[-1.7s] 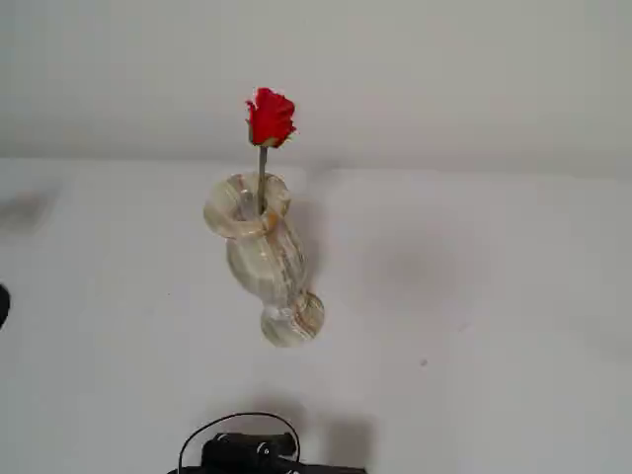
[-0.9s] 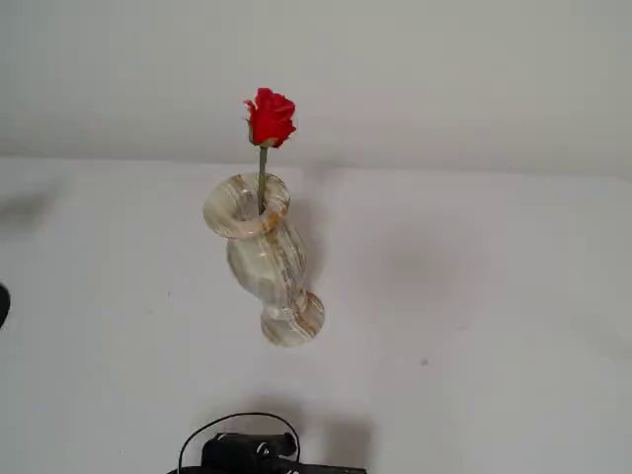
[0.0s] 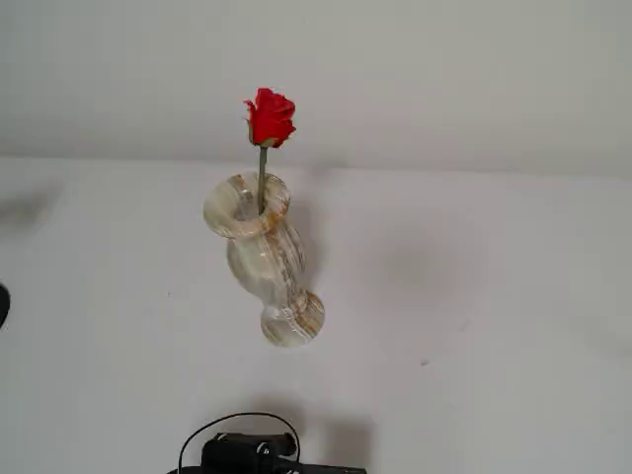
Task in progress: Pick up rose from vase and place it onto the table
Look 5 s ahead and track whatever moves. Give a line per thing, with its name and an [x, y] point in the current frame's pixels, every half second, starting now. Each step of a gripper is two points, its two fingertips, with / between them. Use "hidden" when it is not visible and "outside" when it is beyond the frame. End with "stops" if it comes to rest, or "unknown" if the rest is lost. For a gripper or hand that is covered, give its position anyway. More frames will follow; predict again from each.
red rose with stem: [265, 163] [265, 163] [265, 163] [265, 163] [265, 163] [266, 165] [267, 168] [269, 171] [276, 165] [297, 144] [382, 185]
black robot gripper: outside outside outside outside [287, 425]/[301, 438] [278, 326]/[310, 346] [270, 248]/[311, 270] [262, 170]/[313, 194] [280, 132]/[312, 147] [331, 88]/[348, 94] [434, 113]/[449, 121]

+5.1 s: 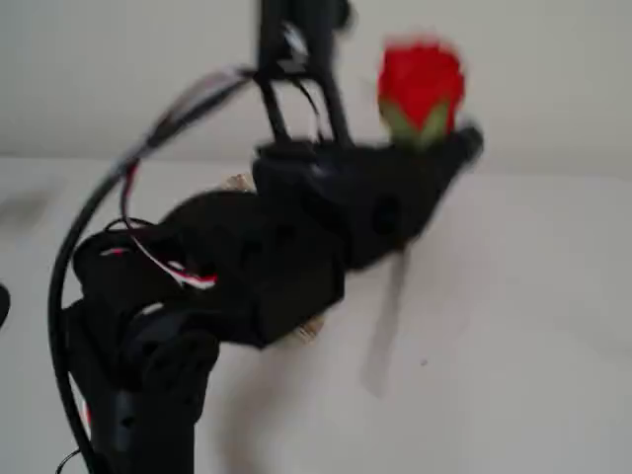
red rose with stem: [407, 202] [441, 316] [429, 320] [417, 323] [405, 327] [396, 355] stops
black robot gripper: [460, 130]/[474, 139] [478, 275]/[488, 284] [465, 281]/[470, 293] [452, 288]/[452, 302] [438, 294]/[434, 310] [440, 324]/[434, 339] [432, 320]/[429, 350] [431, 312]/[431, 342] [431, 304]/[434, 329] [406, 238]/[413, 251] [283, 216]/[288, 233]

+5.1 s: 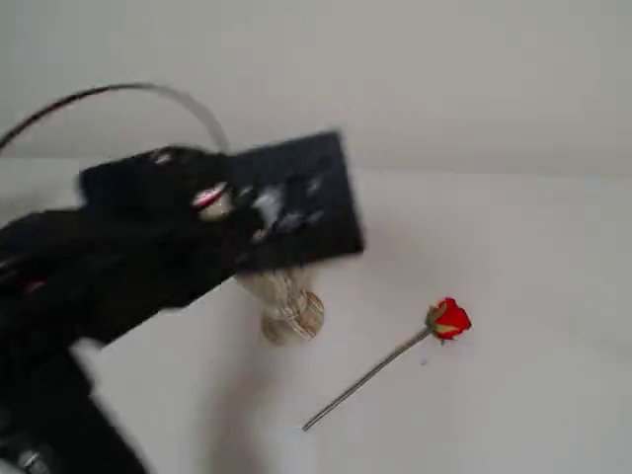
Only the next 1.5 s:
black robot gripper: [255, 215]/[259, 233] [194, 276]/[205, 314] [190, 353]/[202, 389] [241, 375]/[251, 406]

